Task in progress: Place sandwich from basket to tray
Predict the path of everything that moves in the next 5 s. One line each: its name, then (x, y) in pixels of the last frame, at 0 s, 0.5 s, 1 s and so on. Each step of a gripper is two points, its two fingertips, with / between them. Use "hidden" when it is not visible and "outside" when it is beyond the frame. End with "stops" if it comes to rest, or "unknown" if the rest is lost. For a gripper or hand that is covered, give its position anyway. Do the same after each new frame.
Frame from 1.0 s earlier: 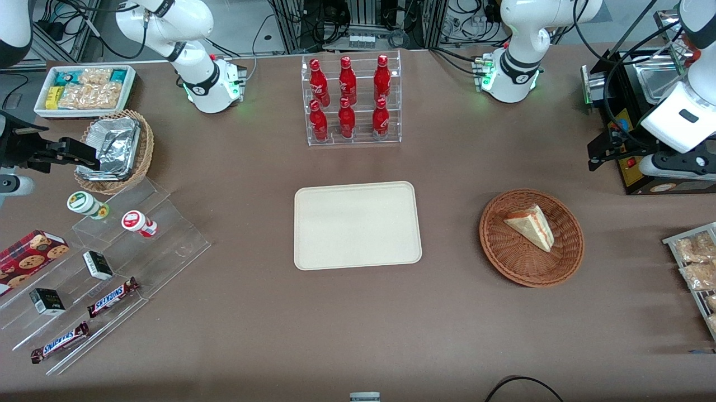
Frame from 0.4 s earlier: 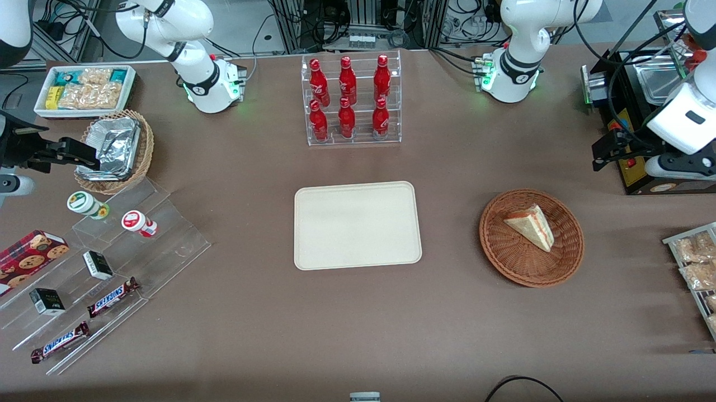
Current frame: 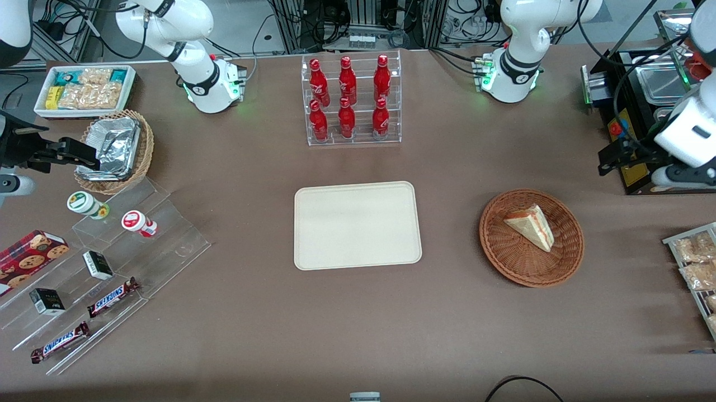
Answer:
triangular sandwich: (531, 227) (531, 227) (531, 227) (531, 228) (531, 230) (531, 230) (531, 231) (531, 232) (534, 224) (506, 212) (444, 209)
gripper: (601, 173)/(647, 175) (570, 201)/(608, 200) (546, 214)/(579, 206) (528, 221)/(557, 210) (525, 221)/(551, 209) (523, 222)/(548, 210) (521, 226)/(545, 212) (526, 225)/(538, 218) (533, 218)/(538, 216) (509, 197)/(516, 196) (437, 190)/(443, 190)

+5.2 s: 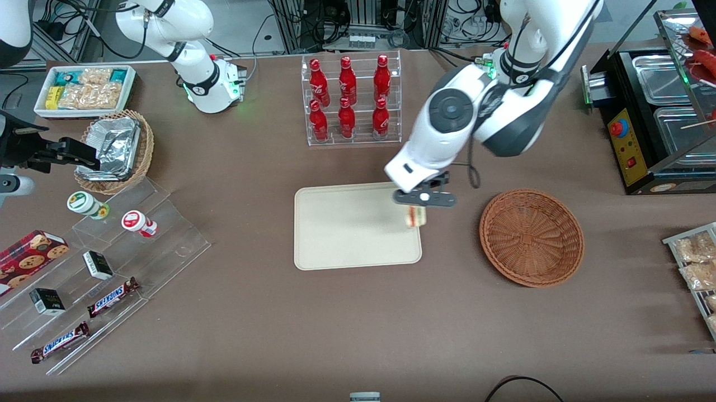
triangular sandwich: (415, 210) (376, 222) (360, 228) stops
gripper: (407, 188)/(412, 188) (366, 202)/(371, 203) (357, 209)/(361, 210) (352, 211)/(364, 213) (351, 211)/(382, 214) (368, 204)/(403, 201) (429, 198)/(470, 195) (522, 172)/(568, 175) (552, 168)/(600, 172) (572, 170)/(620, 173) (591, 167)/(640, 169)

